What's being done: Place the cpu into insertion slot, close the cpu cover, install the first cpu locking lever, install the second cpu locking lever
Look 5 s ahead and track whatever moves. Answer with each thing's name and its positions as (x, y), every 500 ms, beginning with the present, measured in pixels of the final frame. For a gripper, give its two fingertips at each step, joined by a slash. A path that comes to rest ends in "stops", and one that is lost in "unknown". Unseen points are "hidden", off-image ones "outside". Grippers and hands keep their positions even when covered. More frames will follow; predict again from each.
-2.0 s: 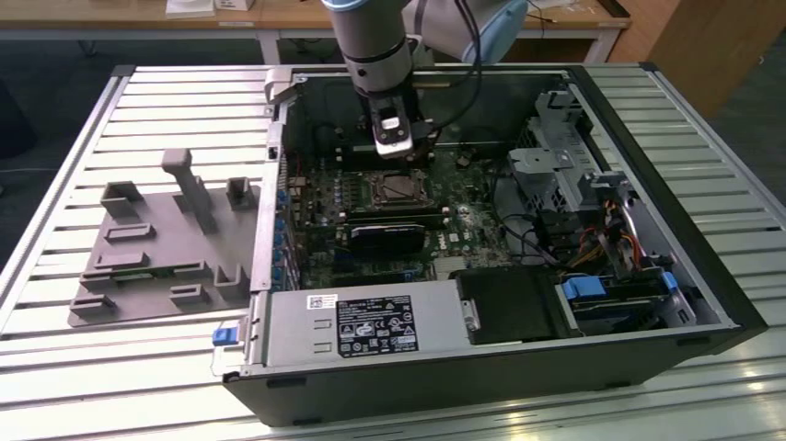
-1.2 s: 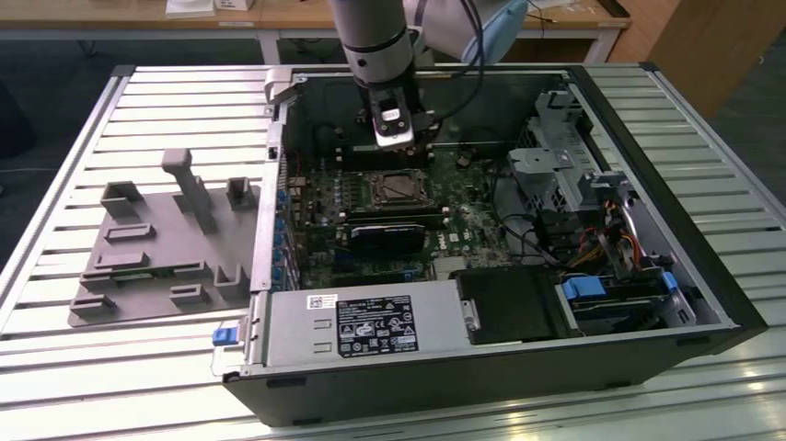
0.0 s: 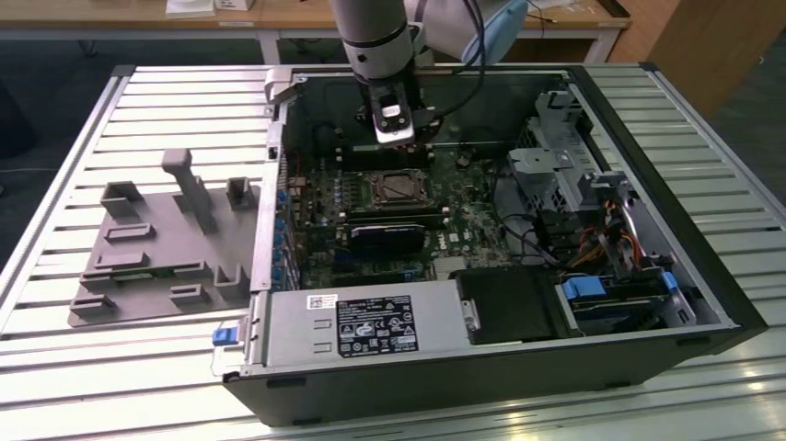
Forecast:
gripper: (408, 162)/(408, 162) (406, 162)/(406, 162) (402, 165)/(402, 165) (403, 170)/(403, 170) (403, 174)/(403, 174) (404, 178)/(404, 178) (404, 181)/(404, 181) stops

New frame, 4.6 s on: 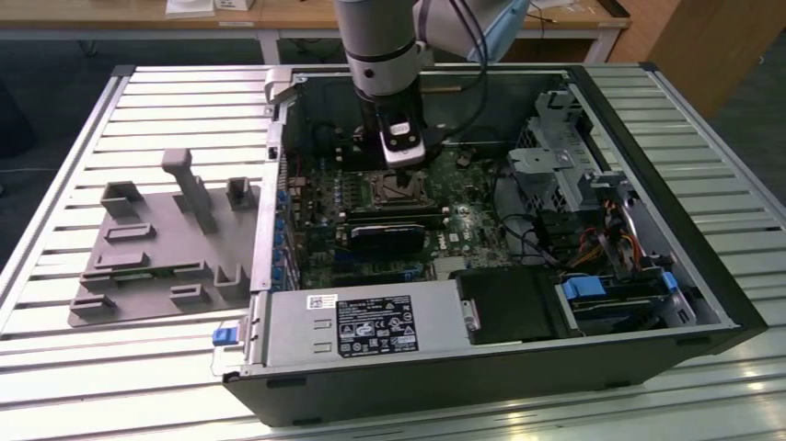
gripper: (405, 186)/(405, 185) (405, 185)/(405, 185) (405, 184)/(405, 184) (405, 181)/(405, 181) (406, 179)/(406, 179) (406, 176)/(406, 176) (407, 173)/(406, 173) stops

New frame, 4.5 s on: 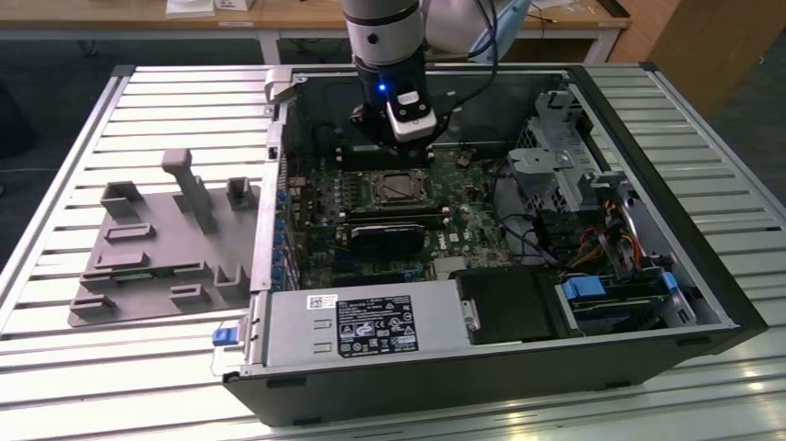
gripper: (407, 169)/(407, 169) (402, 171)/(402, 171) (402, 171)/(401, 171) (401, 171)/(401, 171) (402, 172)/(402, 172) (403, 177)/(403, 177) (404, 182)/(403, 182) (404, 185)/(404, 185) (404, 188)/(404, 188) stops

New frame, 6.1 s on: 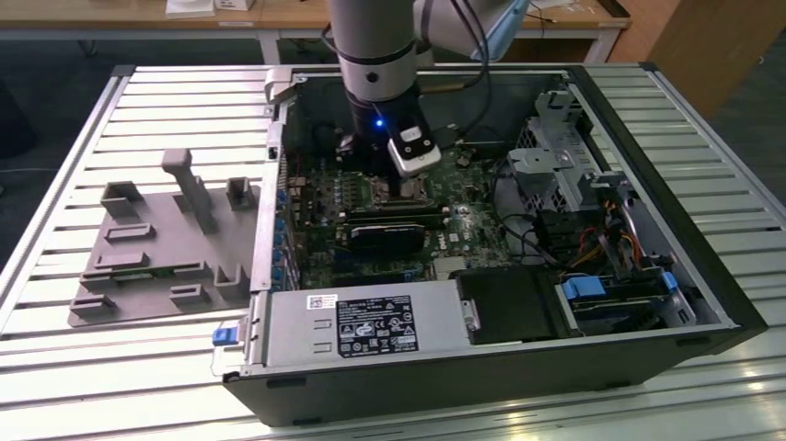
gripper: (395, 196)/(395, 196) (393, 198)/(393, 198) (392, 198)/(392, 198) (391, 200)/(391, 200) (391, 203)/(391, 203) (389, 206)/(389, 206) (387, 208)/(387, 208) (385, 209)/(384, 209) (383, 211)/(382, 211) stops

